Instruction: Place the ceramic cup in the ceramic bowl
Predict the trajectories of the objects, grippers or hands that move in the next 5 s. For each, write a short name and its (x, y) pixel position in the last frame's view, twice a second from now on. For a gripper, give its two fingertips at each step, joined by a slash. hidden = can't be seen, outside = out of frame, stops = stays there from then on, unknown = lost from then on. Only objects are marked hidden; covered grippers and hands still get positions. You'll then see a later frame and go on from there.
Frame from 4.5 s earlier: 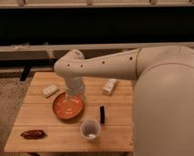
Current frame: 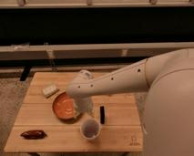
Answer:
robot's right gripper: (74, 116)/(93, 115) (74, 118)/(93, 116) (75, 119)/(93, 117) (76, 120)/(92, 117) (81, 120)/(88, 119) (75, 111)/(91, 108) (70, 110)/(92, 105) (66, 122)/(90, 115) (63, 132)/(89, 125) (63, 137)/(88, 130) (66, 140)/(87, 132)

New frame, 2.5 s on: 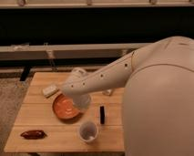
robot's right gripper: (75, 111)/(91, 108) (70, 110)/(92, 105) (66, 122)/(90, 115) (63, 132)/(89, 125) (63, 137)/(88, 130) (66, 140)/(87, 132) (71, 136)/(86, 130) (71, 133)/(88, 127) (79, 130)/(83, 128) (75, 130)/(83, 127) (65, 130)/(90, 119)

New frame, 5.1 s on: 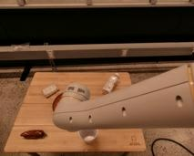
white cup: (89, 132) (89, 132) (90, 132) (92, 131) (92, 129) (92, 127) (92, 124) (92, 119) (90, 109) (81, 100) (74, 97)
robot's right gripper: (63, 131)/(90, 119) (65, 136)/(90, 125) (70, 139)/(92, 129) (76, 139)/(89, 133) (82, 134)/(84, 133) (82, 132)/(84, 131) (83, 129)/(84, 129) (83, 124)/(84, 123) (81, 115)/(82, 114) (74, 106)/(75, 106) (67, 104)/(68, 103)

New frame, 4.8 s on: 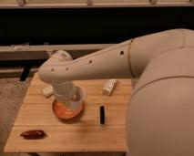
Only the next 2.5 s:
white cup: (76, 97) (71, 97) (70, 98) (69, 98) (69, 101) (73, 103)
robot's right gripper: (67, 104)/(69, 103) (62, 104)/(63, 103) (64, 103)/(65, 103) (58, 109)/(67, 102) (53, 114)/(71, 98) (53, 114)/(71, 98)

